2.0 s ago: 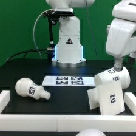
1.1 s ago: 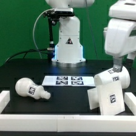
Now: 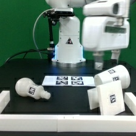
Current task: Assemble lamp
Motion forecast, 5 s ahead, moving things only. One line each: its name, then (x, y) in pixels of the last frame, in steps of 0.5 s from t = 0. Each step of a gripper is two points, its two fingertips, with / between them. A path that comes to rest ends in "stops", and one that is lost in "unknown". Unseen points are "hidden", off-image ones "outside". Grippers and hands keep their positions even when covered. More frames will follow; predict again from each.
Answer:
white lamp base: (107, 99) (107, 99) (107, 99) (107, 99) (107, 99) (108, 98) (108, 98) (111, 95) (110, 88) (99, 84) (92, 82)
gripper: (101, 69)/(112, 66) (95, 75)/(111, 70) (91, 84)/(108, 78) (91, 95)/(107, 89) (92, 102)/(108, 94) (93, 102)/(106, 96) (94, 102)/(106, 96) (95, 100)/(106, 95) (102, 93)/(106, 88) (94, 89)/(90, 84) (87, 87)/(75, 82)

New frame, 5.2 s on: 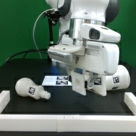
white lamp base: (90, 81) (77, 80) (74, 79) (78, 83) (79, 86) (79, 86) stops
gripper: (86, 87)/(73, 82) (81, 87)/(62, 83) (81, 87)/(63, 84) (84, 89)/(66, 85) (87, 95)/(70, 91) (89, 95)/(67, 90) (89, 95)/(67, 89) (89, 80)/(65, 72) (97, 82)/(75, 76) (110, 81)/(97, 77) (104, 79)/(101, 77)

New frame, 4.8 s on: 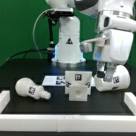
gripper: (108, 81)/(100, 78) (91, 78)/(103, 78) (89, 77)/(110, 78) (77, 76)/(104, 76) (77, 76)/(104, 77) (72, 78)/(97, 80) (68, 78)/(92, 81) (68, 81)/(93, 83) (70, 84)/(93, 87) (68, 87)/(91, 90) (69, 90)/(91, 93)

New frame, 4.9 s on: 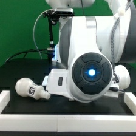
white lamp base: (78, 86) (79, 86) (85, 82) (91, 78) (100, 83) (110, 93) (115, 101) (116, 106) (119, 108) (122, 109) (122, 110)
gripper: (69, 90)/(91, 93) (73, 91)/(87, 93) (79, 81)/(91, 83) (85, 75)/(99, 76) (95, 81)/(110, 81) (104, 87)/(119, 86) (113, 99)/(128, 98) (110, 102)/(124, 102) (113, 105)/(128, 105) (115, 106)/(129, 106) (108, 106)/outside

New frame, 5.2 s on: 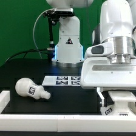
white light bulb: (31, 89) (31, 89) (31, 89) (31, 89) (31, 89) (31, 89) (31, 89) (31, 89) (31, 89) (31, 89) (34, 88)
gripper: (108, 106)/outside (107, 90)/outside (91, 79)/(122, 79) (90, 80)/(122, 80) (65, 74)/(94, 74) (63, 74)/(92, 75) (34, 77)/(59, 78) (39, 79)/(59, 77) (43, 82)/(58, 77) (24, 85)/(38, 81) (25, 92)/(40, 86)

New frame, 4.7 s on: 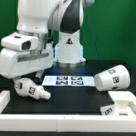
white light bulb: (31, 89) (35, 88) (33, 89) (34, 85) (34, 83) (36, 84) (37, 86) (40, 87) (41, 86) stops
gripper: (20, 88)/(35, 83) (25, 94)/(40, 88) (28, 93)/(37, 89) (32, 88)/(37, 84) (36, 87)/(36, 82) (44, 87)/(37, 81) (43, 87)/(31, 82) (46, 89)/(34, 85) (47, 89)/(32, 85) (49, 90)/(29, 84) (53, 86)/(32, 79)

